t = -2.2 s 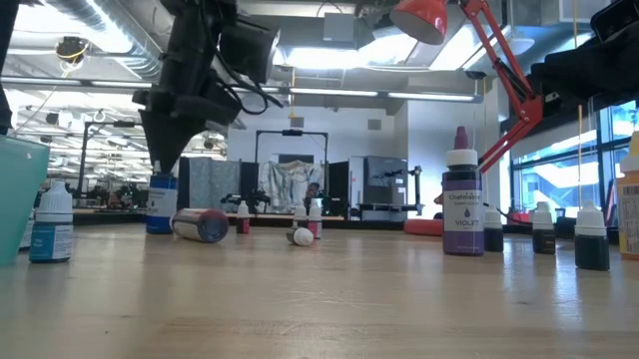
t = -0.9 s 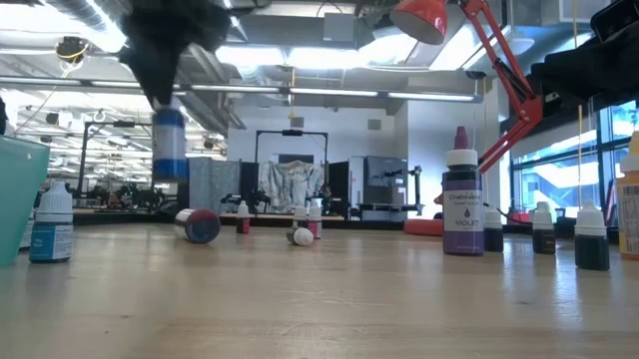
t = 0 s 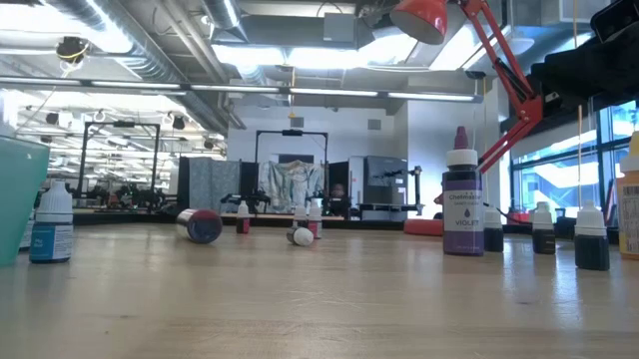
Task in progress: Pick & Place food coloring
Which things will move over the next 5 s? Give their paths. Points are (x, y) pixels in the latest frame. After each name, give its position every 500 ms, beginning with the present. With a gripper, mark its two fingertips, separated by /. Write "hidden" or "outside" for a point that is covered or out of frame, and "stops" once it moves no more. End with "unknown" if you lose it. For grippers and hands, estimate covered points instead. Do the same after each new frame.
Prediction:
robot's left gripper: outside outside outside outside outside outside outside (147, 92)/(155, 85) (145, 113)/(154, 105) (43, 160)/(61, 156) (35, 188)/(56, 182)

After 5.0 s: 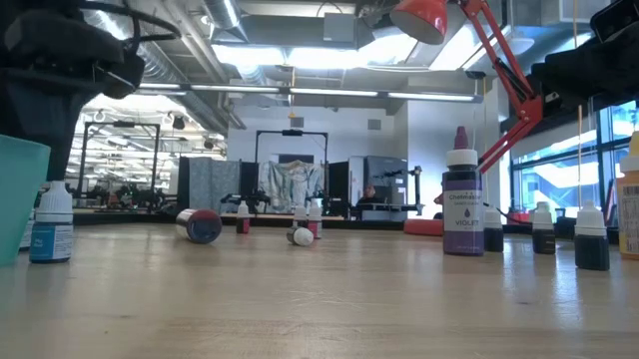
small blue food coloring bottle: (22, 219) (20, 219) (18, 219) (16, 219) (36, 134) (16, 60) hidden hidden hidden hidden hidden
robot's left gripper: (35, 188)/(56, 182) (7, 209)/(26, 209) (10, 216)/(21, 216) outside/(3, 214) (21, 125)/(25, 119) outside outside outside outside outside (97, 116)/(101, 105)

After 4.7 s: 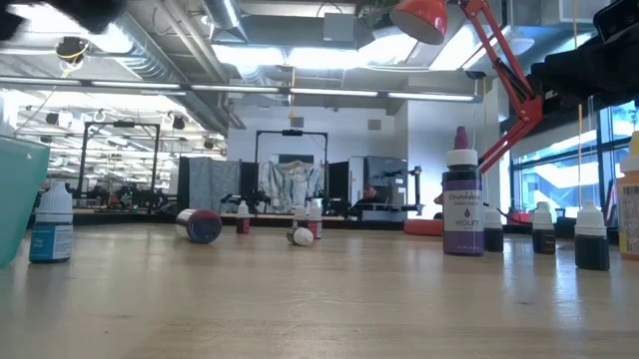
robot's left gripper: outside (138, 125)/(141, 116) (148, 132)/(152, 115) (119, 159)/(122, 146) (109, 169)/(113, 157) (80, 204)/(81, 197) (73, 204)/(71, 196) (59, 203)/(56, 194) (60, 201)/(59, 196) (60, 199)/(60, 196) (67, 199)/(66, 196)
robot's right gripper: (543, 64)/(531, 71) (543, 64)/(531, 71) (543, 64)/(531, 71) (543, 64)/(531, 71) (543, 64)/(531, 71) (543, 64)/(531, 71) (543, 65)/(531, 71) (541, 79)/(529, 85) stops

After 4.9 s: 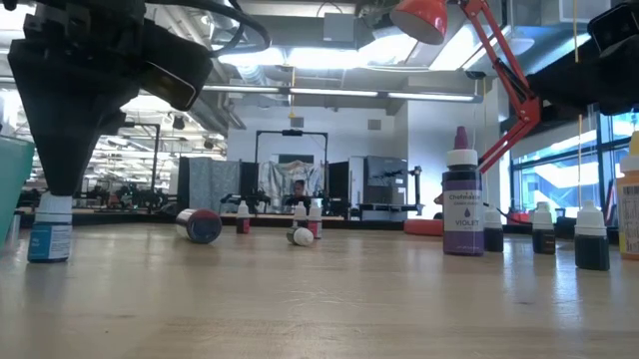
small teal food coloring bottle: (52, 223) (52, 223) (55, 222) (55, 222) (55, 222) (54, 222) (53, 222) (53, 222) (65, 222) (93, 211) (91, 157)
robot's left gripper: (66, 199)/(64, 196) (68, 200)/(68, 197) (69, 203)/(68, 199) (66, 204)/(65, 197) (76, 204)/(72, 198) (75, 213)/(72, 209) (63, 214)/(59, 210) (72, 214)/(68, 212) (76, 215)/(73, 212) (115, 213)/(113, 212) (112, 147)/(110, 143)

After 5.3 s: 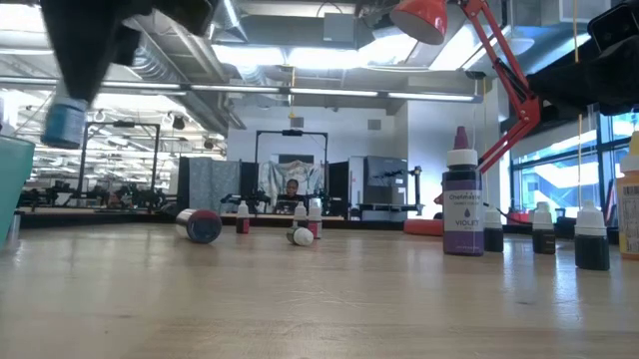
robot's left gripper: (84, 107)/(82, 100) outside outside outside outside outside outside (202, 88)/(210, 86) (207, 64)/(217, 64) (238, 97)/(246, 96) (300, 84)/(297, 74)
robot's right gripper: (541, 81)/(528, 87) (541, 81)/(528, 87) (541, 81)/(528, 87) (541, 81)/(528, 87) (541, 81)/(528, 87) (541, 81)/(528, 87) (541, 81)/(528, 87) (540, 81)/(528, 87) (536, 52)/(525, 62) (518, 4)/(509, 14) (495, 45)/(493, 52)

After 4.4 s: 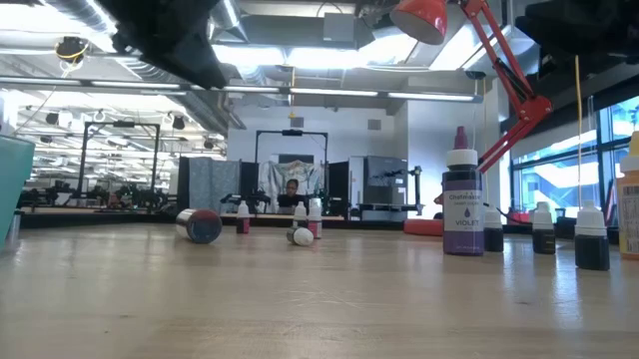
large orange food coloring bottle: (632, 199) (632, 199) (632, 199) (632, 199) (632, 199) (632, 199) (632, 199) (632, 199) (631, 200) (629, 200) (620, 193)
robot's left gripper: (217, 89)/(227, 88) (305, 85)/(303, 76) (239, 22)/(231, 8) outside outside outside (208, 1)/outside (208, 0)/outside (208, 1)/outside stops
robot's right gripper: (523, 11)/(514, 21) (492, 37)/(489, 44) (544, 78)/(545, 83) (582, 111)/(586, 113) (577, 113)/(589, 121) (597, 141)/(613, 142) (633, 158)/outside outside outside outside (637, 172)/outside

